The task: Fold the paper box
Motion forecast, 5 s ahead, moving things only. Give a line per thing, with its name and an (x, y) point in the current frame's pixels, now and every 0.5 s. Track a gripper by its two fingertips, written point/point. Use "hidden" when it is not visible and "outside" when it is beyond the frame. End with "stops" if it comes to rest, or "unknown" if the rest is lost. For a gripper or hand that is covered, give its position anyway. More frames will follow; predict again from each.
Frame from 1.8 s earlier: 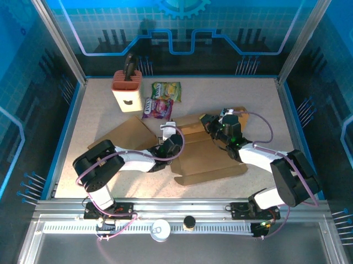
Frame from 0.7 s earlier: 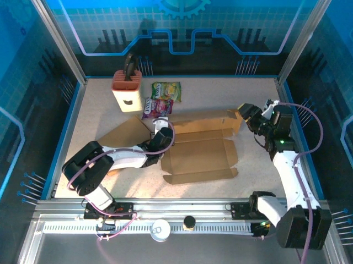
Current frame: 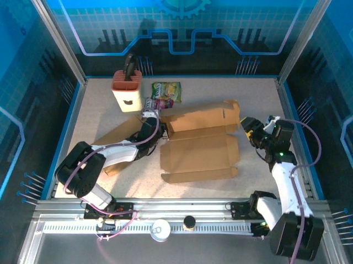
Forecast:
brown cardboard box with flaps: (200, 141) (206, 121) (206, 119) (206, 117) (205, 115) (203, 111) (201, 108) (202, 111) (202, 114) (201, 115) (202, 118)
robot's left gripper: (164, 125)/(165, 125) (167, 118)/(167, 117) (170, 116)/(170, 116) (170, 116)/(170, 116) (171, 116)/(171, 116) (170, 116)/(171, 116) (167, 111)/(167, 111) (168, 114)/(168, 114) stops
robot's right gripper: (241, 121)/(245, 130) (255, 104)/(256, 105) (244, 100)/(246, 104) (243, 99)/(245, 103) (232, 94)/(235, 99) (227, 93)/(231, 100) (244, 86)/(248, 90) (239, 70)/(243, 73) (225, 73)/(230, 73) (219, 77)/(224, 76) (213, 85)/(221, 82)

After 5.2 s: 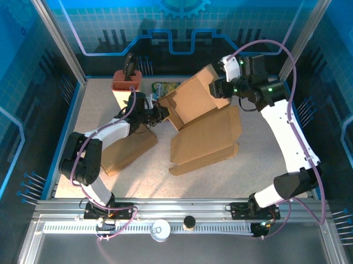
brown cardboard box with flaps: (202, 119) (204, 120) (205, 121) (206, 122) (206, 125) (205, 132) (202, 137) (201, 137) (203, 138) (206, 139) (207, 137)
robot's left gripper: (170, 114)/(171, 114) (170, 114)/(170, 113) (170, 113)/(170, 113) (169, 113)/(169, 113) (169, 113)/(170, 113) (170, 119)/(170, 119) (168, 128)/(171, 126) (172, 125)/(172, 125) (172, 125)/(174, 124) (163, 128)/(179, 125) (162, 115)/(178, 111)
robot's right gripper: (211, 87)/(222, 83) (219, 82)/(223, 80) (224, 80)/(227, 79) (225, 81)/(226, 80) (228, 84)/(228, 84) (229, 97)/(229, 97) (226, 108)/(226, 108) (226, 107)/(226, 107) (227, 108)/(227, 108) (231, 111)/(231, 111) (242, 123)/(242, 123)

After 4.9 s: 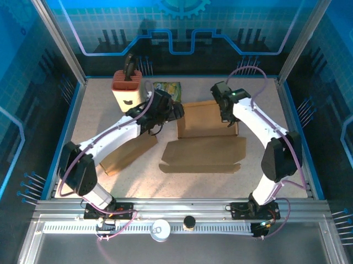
brown cardboard box with flaps: (206, 138) (213, 131) (218, 127) (218, 129) (218, 131) (218, 131) (218, 130) (221, 130) (222, 140) (222, 144) (222, 144)
robot's left gripper: (163, 116)/(179, 111) (157, 130)/(171, 128) (156, 148)/(168, 147) (176, 150)/(186, 149) (186, 140)/(196, 139) (191, 136)/(201, 134) (192, 135)/(202, 134) (181, 133)/(194, 132) (170, 144)/(185, 147) (177, 146)/(192, 156) (187, 144)/(193, 148)
robot's right gripper: (237, 117)/(237, 117) (250, 136)/(250, 136) (242, 154)/(242, 154) (227, 156)/(229, 161) (228, 129)/(235, 140) (200, 105)/(213, 107) (200, 114)/(205, 114) (206, 112)/(206, 112) (220, 110)/(220, 110) stops

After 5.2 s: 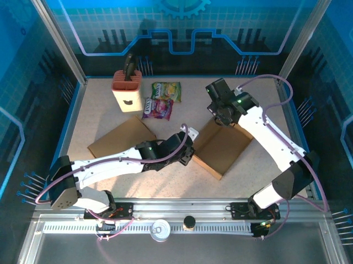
brown cardboard box with flaps: (222, 144) (210, 140) (200, 137) (194, 134) (194, 130) (193, 127) (190, 128) (192, 129) (197, 134) (202, 138) (205, 142)
robot's left gripper: (190, 147)/(190, 147) (180, 137)/(180, 138) (164, 139)/(165, 139) (155, 133)/(155, 134) (156, 132)/(156, 132) (157, 128)/(157, 128) (158, 120)/(158, 120) (165, 120)/(165, 120) (173, 132)/(173, 132) (176, 136)/(176, 136) (176, 138)/(176, 138)
robot's right gripper: (219, 111)/(220, 112) (221, 98)/(233, 106) (231, 104)/(244, 103) (222, 105)/(233, 103) (215, 106)/(222, 103) (217, 104)/(217, 104) (217, 112)/(217, 112) (222, 120)/(222, 120) (227, 127)/(227, 127) (226, 132)/(233, 131) (222, 137)/(235, 137)

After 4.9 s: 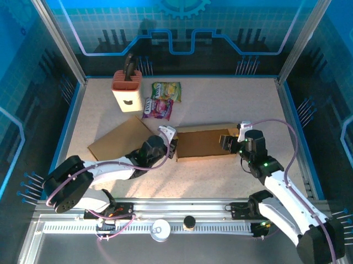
robot's left gripper: (176, 137)/(176, 137) (176, 138)/(176, 138) (176, 138)/(176, 138) (176, 138)/(176, 138) (172, 140)/(176, 143) (162, 145)/(174, 147) (162, 147)/(173, 144) (171, 147)/(179, 146) (174, 146)/(179, 145) (174, 147)/(177, 146) (172, 145)/(172, 145)
robot's right gripper: (223, 136)/(236, 136) (223, 142)/(236, 145) (224, 130)/(230, 140) (223, 127)/(225, 136) (222, 133)/(222, 133) (221, 142)/(221, 142) (221, 148)/(221, 148) (221, 151)/(223, 157) (230, 141)/(236, 152) (236, 132)/(244, 140) (230, 127)/(241, 135)

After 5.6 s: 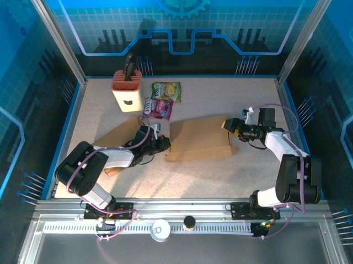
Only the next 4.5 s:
brown cardboard box with flaps: (200, 139) (199, 139) (199, 138) (198, 137) (197, 136) (197, 137) (196, 139) (195, 141) stops
robot's left gripper: (170, 142)/(170, 142) (168, 141)/(169, 141) (169, 141)/(169, 141) (168, 141)/(168, 140) (169, 131)/(178, 135) (185, 141)/(190, 161) (187, 135)/(187, 156) (188, 136)/(188, 151) (188, 140)/(188, 151) (189, 140)/(189, 151)
robot's right gripper: (222, 126)/(229, 132) (222, 126)/(229, 133) (221, 131)/(229, 138) (215, 130)/(219, 135) (216, 130)/(218, 136) (216, 132)/(216, 140) (215, 133)/(216, 142) (214, 137)/(215, 146) (214, 137)/(214, 147) (223, 130)/(222, 145)

